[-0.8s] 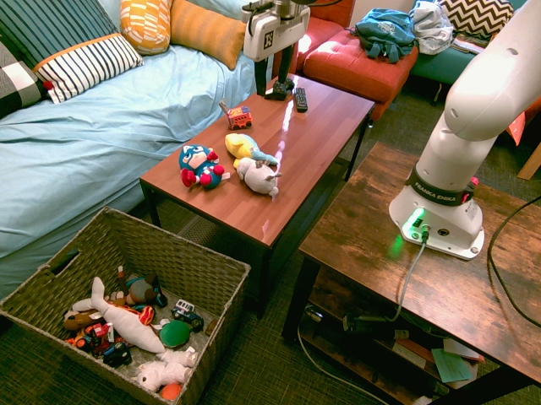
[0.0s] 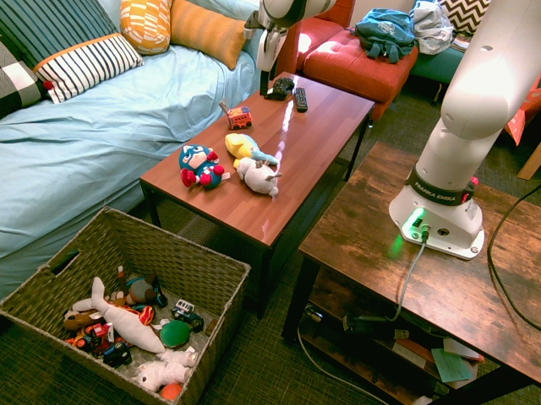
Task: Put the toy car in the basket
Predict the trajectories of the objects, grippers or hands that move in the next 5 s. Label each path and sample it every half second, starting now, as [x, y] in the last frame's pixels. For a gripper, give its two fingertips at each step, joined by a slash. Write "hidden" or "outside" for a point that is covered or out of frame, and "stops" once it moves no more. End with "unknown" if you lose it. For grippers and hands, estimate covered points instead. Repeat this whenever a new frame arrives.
red toy fire truck: [238, 116] [238, 116] [238, 116] [238, 116] [239, 117] [240, 113] [237, 104] [185, 119] [183, 158] [191, 214] [196, 276]
robot gripper: [263, 95]/[270, 81] [259, 111]/[255, 94] [248, 115]/[243, 98] [245, 119]/[239, 103] [245, 121]/[240, 108] [247, 118]/[242, 106] [245, 110]/[241, 98] [199, 125]/[189, 111] [201, 161]/[186, 144] [202, 176]/[184, 156] [198, 183]/[176, 159]

